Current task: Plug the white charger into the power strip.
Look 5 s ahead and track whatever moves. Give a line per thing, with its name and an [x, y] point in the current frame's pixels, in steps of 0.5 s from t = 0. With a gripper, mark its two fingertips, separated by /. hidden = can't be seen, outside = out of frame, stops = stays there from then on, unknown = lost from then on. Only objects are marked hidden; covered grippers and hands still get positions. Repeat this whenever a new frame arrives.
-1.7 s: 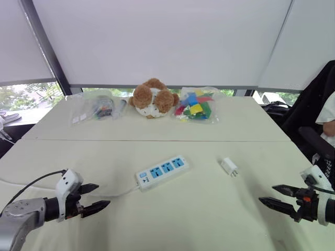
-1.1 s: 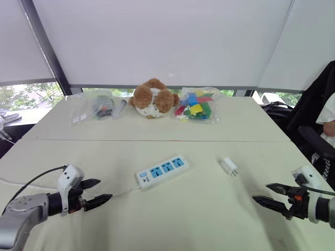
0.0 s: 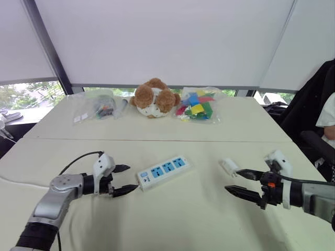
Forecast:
white power strip with blue sockets: [163, 173] [169, 177] [174, 182] [182, 185] [183, 183] [184, 181] [184, 182] [185, 184] [181, 189] [178, 191] [175, 191]
white charger: [229, 167] [231, 167] [232, 167] [234, 167] [237, 168] [239, 168] [240, 167] [238, 163] [210, 162] [195, 169] [194, 179]
left gripper: [139, 186]/[130, 167] [147, 189]/[140, 170] [154, 193]/[151, 173] [163, 196]/[161, 175] [166, 196]/[162, 175] [168, 196]/[162, 176] [169, 198]/[162, 177] [169, 199]/[163, 178] [163, 199]/[161, 178] [158, 199]/[159, 178] [156, 200]/[157, 179]
right gripper: [225, 187]/[235, 172] [230, 176]/[242, 164] [235, 166]/[248, 155] [235, 150]/[248, 143] [232, 161]/[243, 153] [228, 170]/[238, 161] [230, 169]/[239, 162] [227, 165]/[236, 157] [201, 162]/[207, 154] [188, 168]/[192, 160] [186, 180]/[191, 170]

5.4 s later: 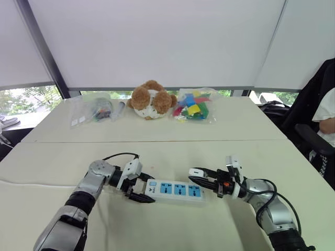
white power strip with blue sockets: [174, 191] [174, 192] [172, 193] [168, 196] [166, 198] [166, 198] [167, 199] [170, 198] [174, 195] [175, 194] [175, 192]
white charger: [196, 177] [193, 180] [191, 183] [187, 187] [185, 188] [185, 189] [186, 189] [190, 186] [194, 183] stops
left gripper: [155, 201]/[155, 180] [155, 202]/[155, 180] [153, 204]/[152, 182] [149, 207]/[148, 185] [147, 209]/[146, 186] [147, 209]/[146, 186] [148, 210]/[147, 187] [150, 209]/[150, 186] [155, 205]/[155, 183] stops
right gripper: [188, 177]/[193, 168] [186, 180]/[190, 171] [183, 184]/[187, 175] [180, 188]/[183, 178] [177, 190]/[180, 180] [177, 191]/[180, 180] [179, 192]/[182, 180] [182, 197]/[187, 178] [185, 200]/[189, 178] [185, 188]/[188, 171] [185, 185]/[191, 175]

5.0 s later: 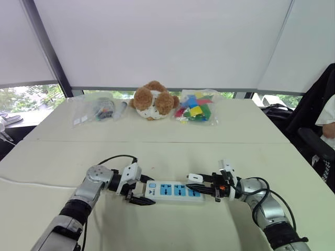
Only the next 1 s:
right gripper: [185, 185]/[191, 175] [190, 188]/[195, 174] [195, 192]/[199, 171]

